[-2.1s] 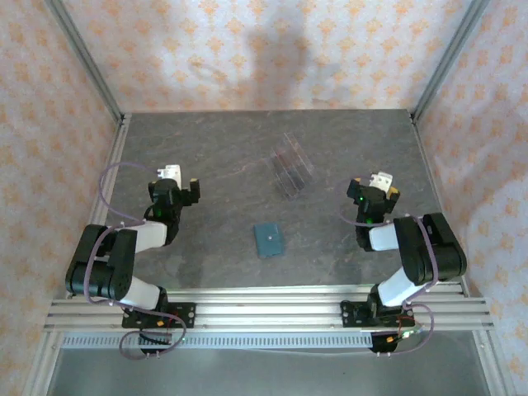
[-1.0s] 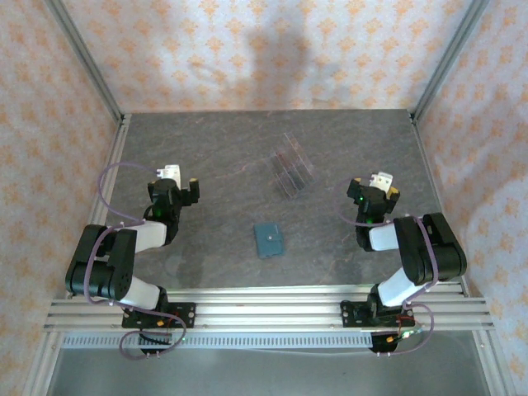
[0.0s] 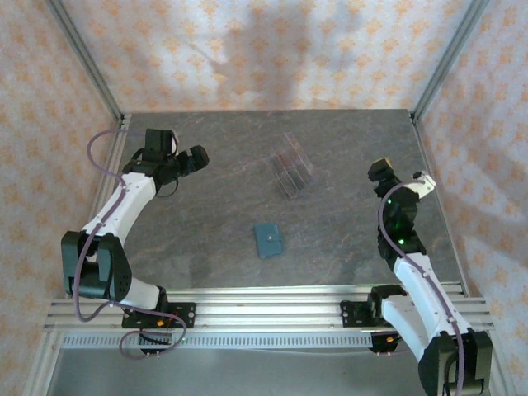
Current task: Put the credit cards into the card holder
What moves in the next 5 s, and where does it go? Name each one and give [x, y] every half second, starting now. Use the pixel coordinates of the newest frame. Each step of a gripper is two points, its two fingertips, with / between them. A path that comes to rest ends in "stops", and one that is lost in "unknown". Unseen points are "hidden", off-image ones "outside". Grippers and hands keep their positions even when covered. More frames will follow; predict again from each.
robot's left gripper: [178, 169]/[203, 157] [190, 190]/[217, 181] [234, 226]/[245, 223] [253, 229]/[261, 228] [253, 232]/[259, 232] stops
robot's right gripper: [386, 161]/[406, 181] [342, 174]/[369, 188] [292, 222]/[308, 221] [274, 237]/[285, 236] [266, 238]/[276, 236] [266, 240]/[277, 237] [269, 238]/[271, 237] [270, 236]/[270, 236] [281, 231]/[281, 231] [273, 235]/[283, 231] [269, 235]/[280, 230]

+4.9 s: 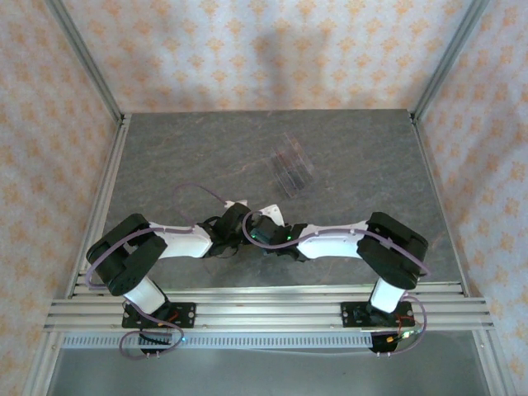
robot's right gripper: [269, 235]/[280, 231] [272, 232]/[275, 231] [274, 231]/[274, 231] [276, 228]/[276, 228] [287, 214]/[287, 214] [276, 214]/[281, 213] [271, 221]/[283, 218] [270, 225]/[283, 222] [271, 226]/[280, 223] [275, 224]/[276, 224] [277, 223]/[277, 223]

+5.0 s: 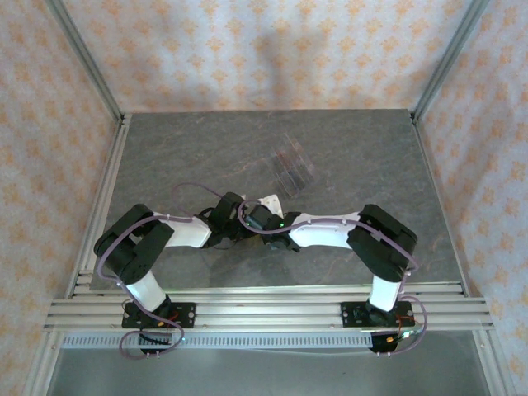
robot's right gripper: [277, 223]/[277, 223] [302, 220]/[302, 220] [312, 231]/[320, 233] [288, 217]/[296, 217] [280, 224]/[291, 225] [279, 226]/[290, 226] [284, 225]/[295, 226] [282, 225]/[293, 225] [281, 225]/[291, 225] [281, 226]/[290, 226] [283, 223]/[286, 223]

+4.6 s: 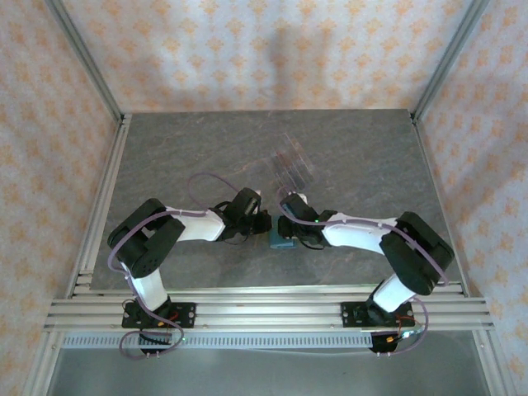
teal card holder wallet: [282, 233] [282, 232] [281, 232] [280, 233] [277, 234] [273, 234] [267, 235] [264, 235] [265, 235] [268, 234] [270, 233]
robot's left gripper: [268, 226]/[270, 226] [268, 226]/[270, 225] [268, 225]/[274, 224] [256, 236]/[262, 235] [256, 238]/[258, 238] [250, 240]/[254, 239] [226, 252]/[234, 250] [222, 253]/[231, 251] [225, 253]/[234, 251] [226, 246]/[235, 245] [230, 241]/[240, 239]
robot's right gripper: [282, 226]/[289, 226] [283, 223]/[284, 223] [283, 222]/[283, 222] [277, 222]/[277, 222] [263, 224]/[269, 223] [253, 228]/[265, 227] [240, 232]/[255, 230] [231, 233]/[248, 232] [228, 231]/[246, 230] [230, 225]/[249, 223] [262, 221]/[263, 221]

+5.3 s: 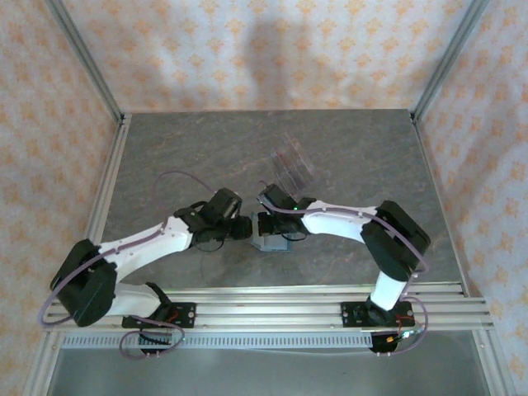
pale pink credit card: [297, 154] [297, 154] [297, 154] [297, 154] hidden hidden hidden hidden hidden hidden [273, 211]
robot's right gripper: [264, 226]/[264, 226] [257, 228]/[261, 227] [255, 229]/[261, 228] [254, 228]/[261, 227] [289, 160]/[296, 159] [300, 166]/[309, 164] [302, 167]/[307, 166] [306, 161]/[306, 161] [308, 152]/[308, 152] [299, 162]/[299, 162] [275, 213]/[275, 213]

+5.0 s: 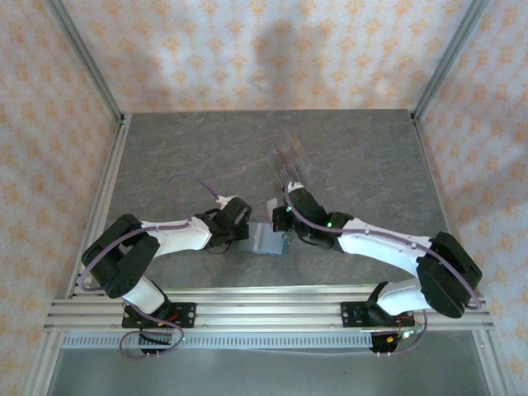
pale pink credit card: [273, 211] [268, 222] [265, 229] [265, 231] [262, 233] [259, 237] [257, 240] stops
robot's right gripper: [275, 213]/[275, 213] [268, 226]/[268, 226] [266, 228]/[266, 228] [268, 230]/[268, 230] [264, 235]/[264, 235] [260, 239]/[260, 239] [260, 240]/[260, 240] [259, 244]/[259, 244] [259, 243]/[259, 243] stops

